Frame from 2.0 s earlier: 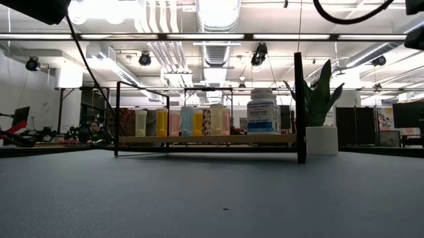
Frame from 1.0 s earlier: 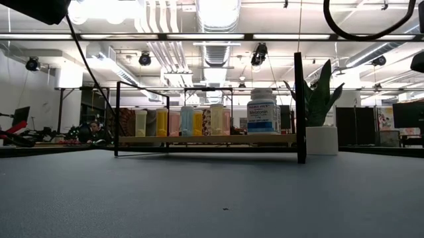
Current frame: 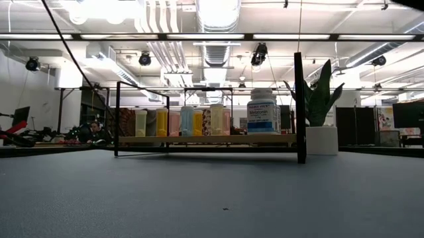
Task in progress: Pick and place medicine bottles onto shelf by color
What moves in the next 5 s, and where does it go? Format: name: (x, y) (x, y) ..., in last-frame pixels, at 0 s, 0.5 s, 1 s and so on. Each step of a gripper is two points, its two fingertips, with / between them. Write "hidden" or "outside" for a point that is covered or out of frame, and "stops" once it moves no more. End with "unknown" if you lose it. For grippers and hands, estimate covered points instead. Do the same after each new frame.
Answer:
robot's right gripper: outside outside (202, 41)/(204, 44) (180, 88)/(183, 89) (177, 113)/(180, 113) (177, 113)/(181, 113) (177, 113)/(181, 114) (177, 113)/(180, 114) (177, 113)/(180, 113) (176, 113)/(180, 113) (178, 98)/(182, 99)

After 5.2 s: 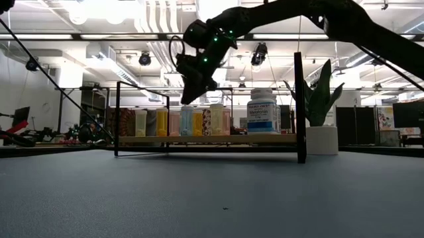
robot's right gripper: (182, 100)/(186, 101) (188, 117)/(188, 117) (180, 123)/(180, 123) (174, 121)/(174, 121) (172, 119)/(172, 119) (174, 120)/(174, 120) (173, 120)/(173, 120) (175, 118)/(175, 118) (165, 94)/(165, 94) (161, 106)/(161, 106) (162, 108)/(162, 108)

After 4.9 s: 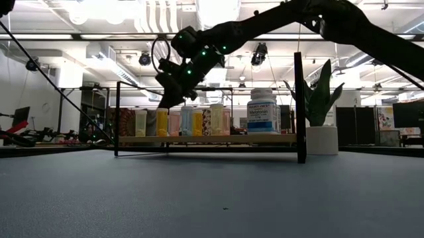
robot's right gripper: (159, 107)/(159, 107) (165, 108)/(165, 108) (167, 111)/(167, 111) (164, 111)/(164, 111) (160, 110)/(160, 110) (160, 103)/(160, 103) (167, 74)/(167, 74) (199, 58)/(199, 58) (212, 70)/(212, 70) (239, 25)/(239, 25) (297, 25)/(297, 25)

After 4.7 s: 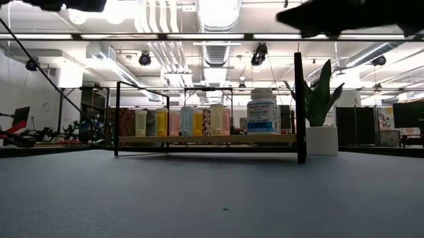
robot's left gripper: outside (103, 8)/(102, 8) outside outside outside outside stops
robot's right gripper: (268, 22)/(268, 22) (309, 25)/(309, 25) (322, 11)/(322, 11) (330, 11)/(330, 11) (330, 33)/(330, 33) (321, 55)/(321, 55) (323, 70)/(323, 70) (326, 72)/(326, 72) (324, 93)/(324, 93) (321, 67)/(321, 67) (324, 76)/(324, 76)

